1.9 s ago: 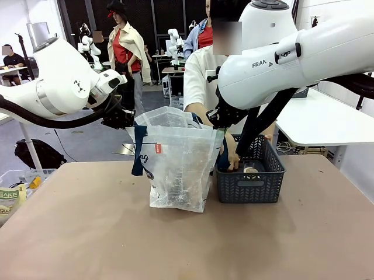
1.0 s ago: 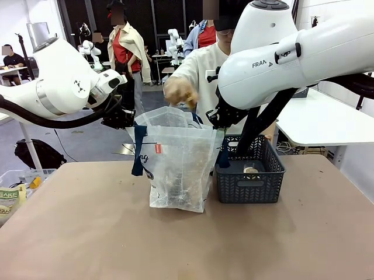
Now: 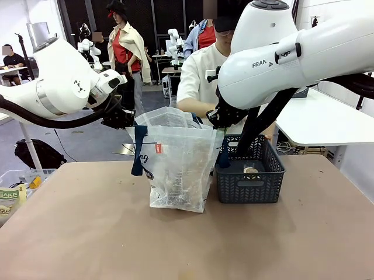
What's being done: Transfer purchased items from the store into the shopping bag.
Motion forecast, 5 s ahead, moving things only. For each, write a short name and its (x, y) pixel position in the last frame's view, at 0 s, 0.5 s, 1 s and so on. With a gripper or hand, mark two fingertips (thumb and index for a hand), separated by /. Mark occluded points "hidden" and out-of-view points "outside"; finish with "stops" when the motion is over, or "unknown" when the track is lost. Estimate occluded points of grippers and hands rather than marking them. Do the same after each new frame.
translucent shopping bag with navy handles: (177, 160) (177, 160) (177, 160) (177, 160) (177, 160) (177, 160) (176, 163) (175, 165) (174, 166) stops
dark gray plastic basket: (249, 170) (249, 170) (249, 170) (249, 170) (249, 170) (249, 168) (247, 162) (245, 156) (241, 141) (250, 130) (268, 123)
small round beige item: (251, 171) (235, 146) (219, 121) (206, 101) hidden hidden hidden hidden hidden hidden hidden
hand on the left: (235, 132)/(230, 136) (228, 120)/(222, 125) (220, 109)/(214, 114) (214, 98)/(207, 104) (210, 93)/(205, 99) (208, 92)/(204, 98) (212, 109)/(208, 118) (215, 126)/(212, 137) (212, 122)/(211, 133) (219, 115)/(224, 125) (233, 110)/(247, 117)
hand on the right: (265, 136)/(269, 141) (265, 136)/(269, 141) (265, 136)/(269, 141) (265, 136)/(269, 141) (265, 136)/(269, 141) (264, 135)/(269, 140) (263, 132)/(268, 138) (261, 128)/(267, 136) (251, 116)/(259, 123) (245, 108)/(255, 113) (243, 102)/(255, 107)
robot's left gripper: (134, 133)/(133, 133) (134, 133)/(133, 133) (134, 133)/(133, 133) (134, 133)/(133, 133) (134, 133)/(133, 133) (134, 133)/(133, 133) (149, 133)/(149, 133) (161, 132)/(160, 132) (167, 130)/(162, 133) (169, 129)/(165, 133) (172, 129)/(168, 133)
robot's right gripper: (221, 134)/(221, 134) (221, 134)/(221, 134) (221, 134)/(221, 134) (221, 134)/(221, 134) (221, 134)/(221, 134) (221, 134)/(221, 134) (205, 134)/(205, 134) (192, 136)/(192, 136) (182, 136)/(182, 136) (175, 137)/(175, 138) (171, 138)/(170, 138)

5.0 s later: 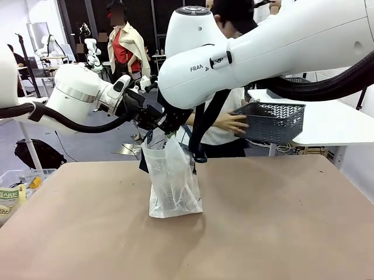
translucent shopping bag with navy handles: (172, 168) (172, 168) (169, 168) (168, 167) (168, 167) (169, 167) (169, 167) (168, 167) (165, 166) (136, 168) (107, 170)
dark gray plastic basket: (268, 123) (294, 112) (311, 112) (326, 113) stops
dark gray plastic basket: (288, 88) (288, 88) (288, 88) (288, 88) (288, 88) (288, 88) (288, 88) (288, 88) (288, 88) (292, 85) (297, 82)
hand on the left: (233, 110)/(247, 117) (267, 103)/(284, 108) (291, 103)/(309, 107) (311, 105)/(328, 111) (309, 110)/(324, 117) (305, 113)/(321, 121) (305, 114)/(321, 122) stops
hand on the right: (243, 102)/(255, 107) (262, 98)/(274, 103) (279, 100)/(288, 105) (294, 103)/(302, 106) (294, 102)/(303, 104) (295, 101)/(303, 99) (294, 102)/(303, 99) (294, 103)/(303, 99) (296, 101)/(303, 95) (294, 92)/(300, 89) (292, 82)/(297, 83)
robot's left gripper: (172, 129)/(168, 133) (175, 130)/(171, 134) (176, 132)/(172, 136) (176, 135)/(175, 136) (176, 135)/(175, 136) (175, 136)/(175, 136) (174, 138)/(174, 138) (174, 139)/(173, 140) (169, 136)/(168, 137) (114, 125)/(113, 125) (76, 124)/(76, 124)
robot's right gripper: (171, 138)/(170, 138) (164, 139)/(163, 139) (162, 137)/(162, 138) (164, 136)/(163, 137) (165, 133)/(163, 134) (186, 111)/(170, 118) (271, 94)/(241, 95) (335, 129)/(305, 121) (340, 147)/(311, 136) (341, 143)/(312, 131) (341, 143)/(312, 132)

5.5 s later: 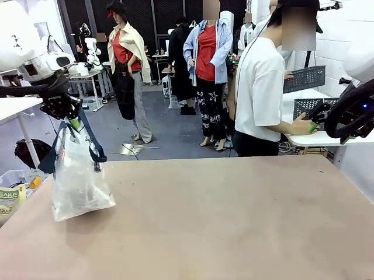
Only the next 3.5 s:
translucent shopping bag with navy handles: (78, 171) (60, 160) (57, 163) (54, 166) (52, 165) (50, 164) stops
dark gray plastic basket: (301, 79) (308, 95) (309, 99) (310, 102) stops
mannequin in dark sweater and light trousers: hidden hidden hidden (60, 50) (93, 51) (135, 51) (160, 56) (175, 61)
hand on the right: (290, 72)/(294, 76) (299, 84)/(302, 89) (294, 91)/(296, 97) (289, 98)/(290, 105) (287, 104)/(287, 111) (285, 110)/(286, 117) stops
robot's left gripper: (77, 128)/(77, 128) (54, 117)/(54, 117) (45, 114)/(45, 114) (51, 118)/(49, 118) (57, 104)/(46, 104) (101, 97)/(86, 91) (127, 140)/(117, 132) (126, 145)/(117, 138)

